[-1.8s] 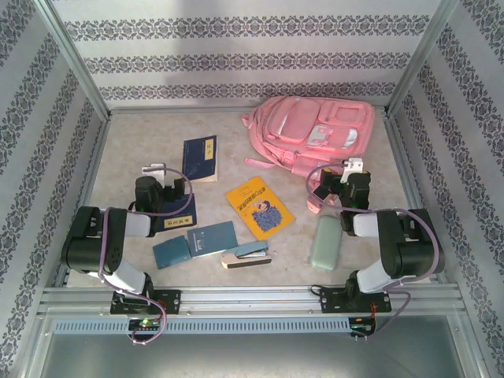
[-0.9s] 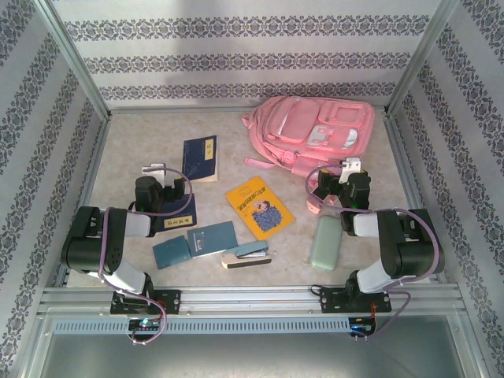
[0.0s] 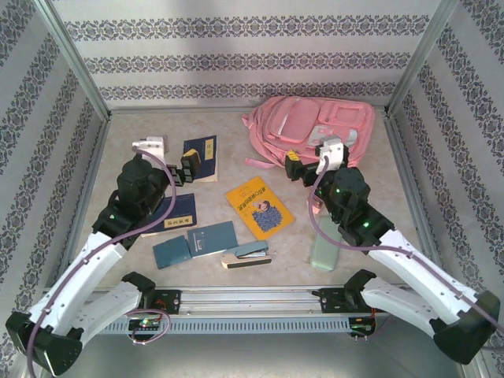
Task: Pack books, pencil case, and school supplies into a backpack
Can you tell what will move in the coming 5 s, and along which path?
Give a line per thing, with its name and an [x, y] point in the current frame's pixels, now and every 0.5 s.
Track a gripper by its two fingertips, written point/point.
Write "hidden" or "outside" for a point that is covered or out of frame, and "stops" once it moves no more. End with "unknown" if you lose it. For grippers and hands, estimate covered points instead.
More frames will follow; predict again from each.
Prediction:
pink backpack: [310, 134] [310, 135] [310, 135] [307, 135] [302, 135] [276, 133] [245, 146] [249, 166] [251, 166] [252, 166] [244, 159]
robot's left gripper: [164, 148]/[195, 151] [175, 176]/[204, 172] [165, 190]/[192, 182] [164, 191]/[192, 183] [166, 191]/[193, 184] [162, 190]/[189, 181] [153, 174]/[180, 164] [173, 194]/[196, 186] [195, 197]/[216, 194] [199, 198]/[220, 198] [200, 189]/[221, 190]
robot's right gripper: [295, 148]/[328, 142] [279, 143]/[309, 142] [252, 125]/[273, 127] [273, 116]/[289, 123] [277, 117]/[278, 117] [265, 100]/[265, 100] [241, 138]/[241, 138] [252, 174]/[252, 166] [252, 165]/[256, 153] [250, 184]/[252, 176] [243, 165]/[243, 165]

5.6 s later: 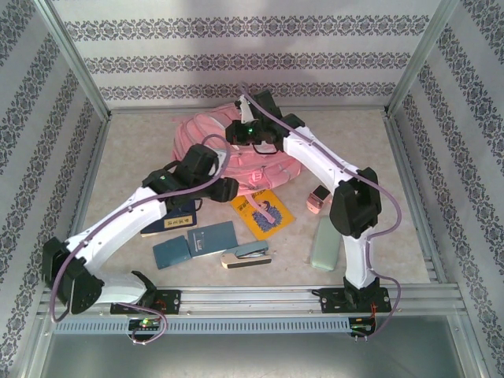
pink backpack: [235, 150] [235, 151] [235, 153] [235, 153] [234, 152] [234, 152] [234, 152] [235, 151] [239, 149] [244, 147] [253, 143]
robot's left gripper: [223, 183]/[238, 188] [231, 187]/[240, 191] [230, 198]/[241, 202] [231, 199]/[245, 201] [229, 201]/[241, 202] [233, 200]/[237, 200] [230, 201]/[232, 201] [223, 198]/[224, 199] [224, 197]/[225, 198] [234, 191]/[234, 191] [239, 188]/[239, 188]
robot's right gripper: [227, 133]/[228, 133] [224, 131]/[225, 131] [222, 131]/[222, 131] [221, 131]/[221, 131] [218, 131]/[218, 131] [217, 132]/[217, 132] [220, 136]/[220, 136] [223, 135]/[223, 135] [242, 140]/[253, 144] [251, 178]/[265, 194] [262, 171]/[262, 172]

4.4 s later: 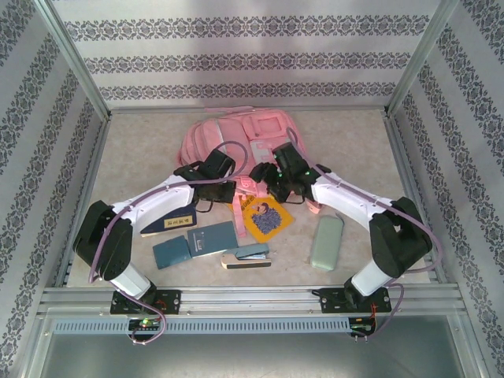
pink backpack: [243, 148] [251, 144] [260, 140] [265, 138] [267, 139] [267, 140] [268, 140] [267, 140] [266, 138] [266, 136] [266, 134]
robot's left gripper: [231, 194]/[231, 194] [238, 189]/[238, 189] [235, 181]/[235, 181] [223, 178]/[223, 178] [228, 161]/[229, 161] [225, 174]/[225, 174] [225, 175]/[225, 175] [224, 176]/[225, 176] [224, 179]/[224, 179] [222, 175]/[227, 175] [227, 164]/[237, 163]
robot's right gripper: [253, 175]/[268, 189] [257, 171]/[260, 176] [275, 166]/[276, 167] [283, 155]/[289, 163] [283, 134]/[294, 146] [253, 172]/[264, 177] [235, 197]/[245, 197] [262, 174]/[276, 179] [265, 175]/[275, 189] [264, 167]/[265, 168] [261, 151]/[262, 154]

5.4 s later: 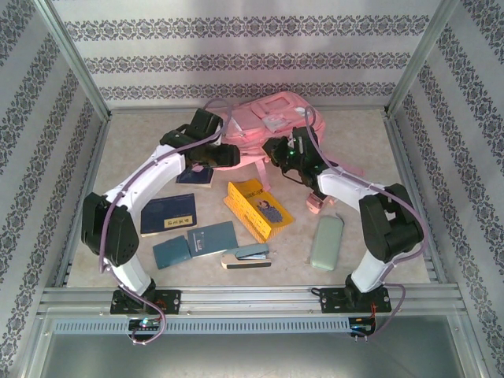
robot's left gripper: [225, 160]/[239, 159] [238, 166]/[248, 164] [241, 165]/[250, 164] [242, 165]/[255, 163] [232, 166]/[242, 161] [237, 160]/[244, 156] [241, 165]/[247, 163] [243, 168]/[246, 167] [242, 170]/[242, 170] [228, 170]/[228, 170] [231, 163]/[231, 163]
robot's right gripper: [263, 144]/[265, 146] [265, 153]/[266, 155] [264, 150]/[265, 152] [261, 149]/[262, 151] [259, 151]/[260, 152] [258, 148]/[259, 150] [255, 148]/[256, 150] [255, 148]/[256, 150] [257, 149]/[258, 151] [267, 147]/[268, 148] [278, 140]/[290, 150]

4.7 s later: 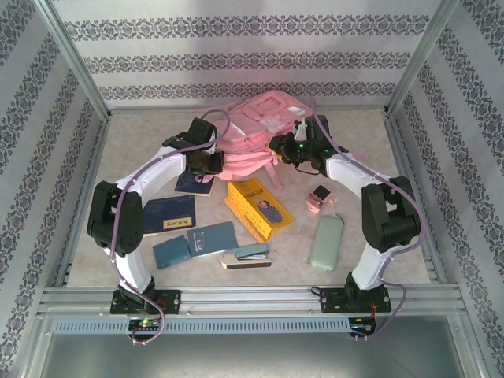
pink backpack: [262, 135] [264, 136] [264, 138] [266, 138] [266, 138] [266, 138] [263, 139] [249, 142] stops
robot's left gripper: [222, 168]/[222, 168] [238, 157]/[239, 157] [242, 161]/[242, 161] [239, 163]/[239, 163] [255, 168]/[255, 168] [238, 160]/[238, 160] [222, 159]/[223, 159] [223, 170]/[223, 170] [251, 170]/[251, 170] [264, 168]/[264, 168] [266, 168]/[266, 168]
robot's right gripper: [269, 143]/[273, 147] [289, 140]/[304, 152] [264, 150]/[275, 166] [249, 139]/[255, 145] [272, 147]/[274, 149] [274, 145]/[277, 147] [264, 139]/[266, 140] [239, 130]/[240, 131] [268, 135]/[284, 139] [280, 148]/[293, 160] [271, 155]/[273, 158]

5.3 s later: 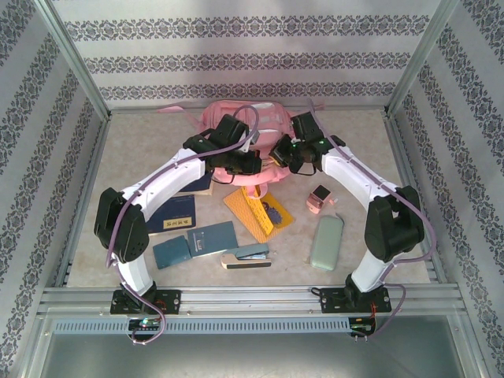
pink backpack: [250, 143] [255, 142] [258, 140] [260, 139] [261, 140] [261, 141] [263, 147] [259, 149] [256, 148] stops
robot's left gripper: [263, 169]/[263, 169] [251, 170]/[251, 170] [236, 168]/[237, 168] [248, 156]/[248, 156] [255, 162]/[255, 162] [254, 163]/[254, 163] [254, 163]/[254, 163] [249, 186]/[255, 186] [237, 191]/[244, 192] [237, 193]/[247, 193] [243, 180]/[254, 181]
robot's right gripper: [273, 154]/[274, 154] [282, 145]/[282, 145] [286, 133]/[296, 141] [274, 129]/[286, 142] [258, 143]/[267, 155] [259, 146]/[268, 159] [257, 150]/[267, 164] [268, 169]/[279, 178] [268, 174]/[279, 187] [266, 175]/[266, 176] [265, 171]/[266, 172]

